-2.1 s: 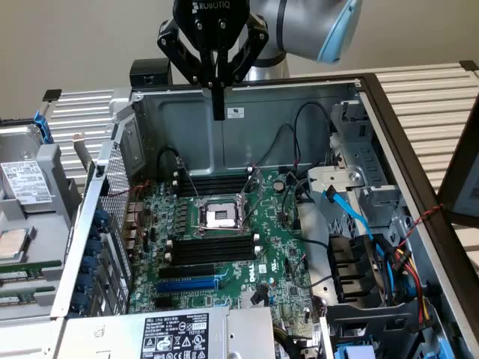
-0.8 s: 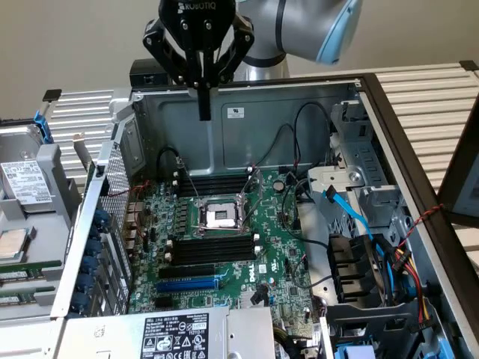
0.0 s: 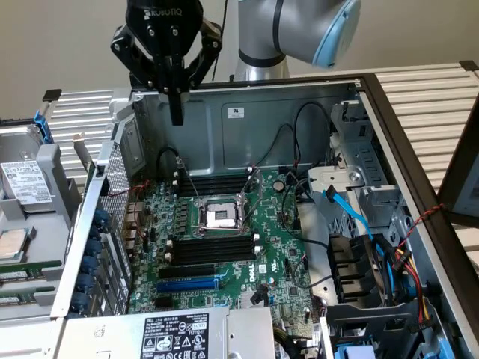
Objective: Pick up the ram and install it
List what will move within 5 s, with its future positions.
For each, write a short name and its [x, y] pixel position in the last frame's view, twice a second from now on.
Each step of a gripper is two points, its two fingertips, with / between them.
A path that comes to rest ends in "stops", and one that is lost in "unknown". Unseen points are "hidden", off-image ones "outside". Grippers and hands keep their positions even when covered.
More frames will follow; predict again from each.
black Robotiq gripper: [174, 125]/[180, 125] [158, 128]/[164, 128] [140, 131]/[146, 131] [123, 134]/[129, 134] [106, 137]/[112, 137] [89, 140]/[95, 140] [72, 144]/[78, 143] [55, 147]/[61, 146] [38, 151]/[44, 150] [21, 156]/[27, 155] [5, 162]/[10, 161]

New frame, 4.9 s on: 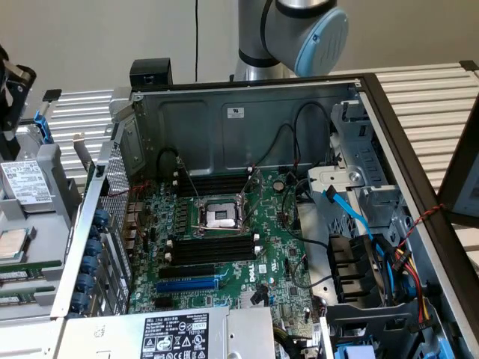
black Robotiq gripper: [7, 160]/[13, 159] [0, 168]/[3, 168] [0, 176]/[0, 175] [0, 182]/[0, 181] [0, 189]/[1, 187] [0, 195]/[2, 194] [0, 200]/[2, 198] [0, 202]/[3, 200] stops

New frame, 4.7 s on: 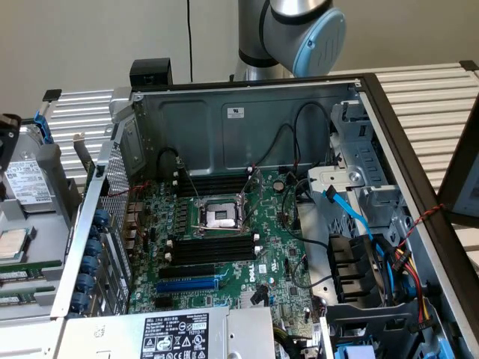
black Robotiq gripper: [0, 202]/[3, 200] [0, 205]/[3, 200] [0, 209]/[4, 203] [0, 214]/[5, 206] [0, 217]/[8, 210] [0, 221]/[11, 213] [1, 224]/[13, 216] [2, 227]/[13, 218] [3, 230]/[14, 220] [4, 232]/[14, 222] [4, 234]/[13, 224]

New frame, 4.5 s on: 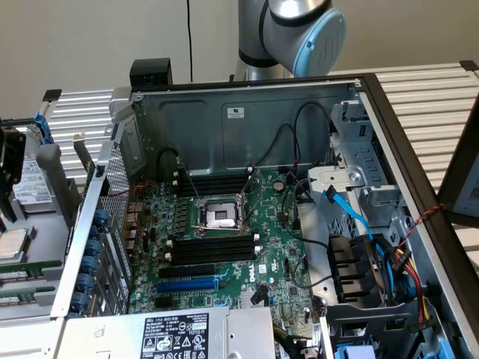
black Robotiq gripper: [4, 232]/[14, 222] [4, 234]/[13, 224] [3, 236]/[12, 226] [3, 238]/[12, 228] [3, 240]/[11, 230] [4, 242]/[11, 232] [5, 244]/[13, 233] [6, 249]/[13, 238] [6, 255]/[14, 244] [7, 260]/[15, 249] [10, 264]/[17, 253]

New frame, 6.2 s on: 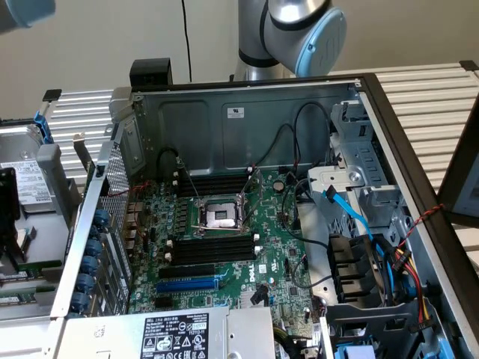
black Robotiq gripper: [17, 272]/[24, 262] [19, 278]/[27, 268] [21, 283]/[29, 273] [22, 286]/[30, 277] [24, 289]/[30, 280] [25, 292]/[30, 283] [26, 294]/[30, 284] [27, 295]/[31, 285] stops

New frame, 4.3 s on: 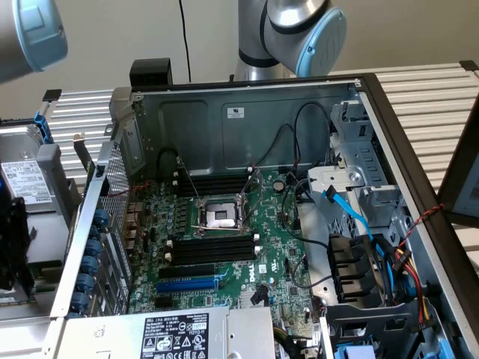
green RAM stick: [16, 297] [16, 297] [16, 297] [16, 297] [16, 296] [16, 296] [16, 295] [16, 295] [14, 289] [11, 278] [8, 268]
black Robotiq gripper: [28, 298]/[31, 288] [28, 298]/[31, 288] [27, 298]/[31, 289] [27, 297]/[29, 291] [26, 296]/[28, 292] [25, 296]/[27, 292] [25, 295]/[27, 292] [25, 295]/[27, 292] [22, 289]/[23, 286] [16, 277]/[17, 274] [10, 266]/[11, 263]

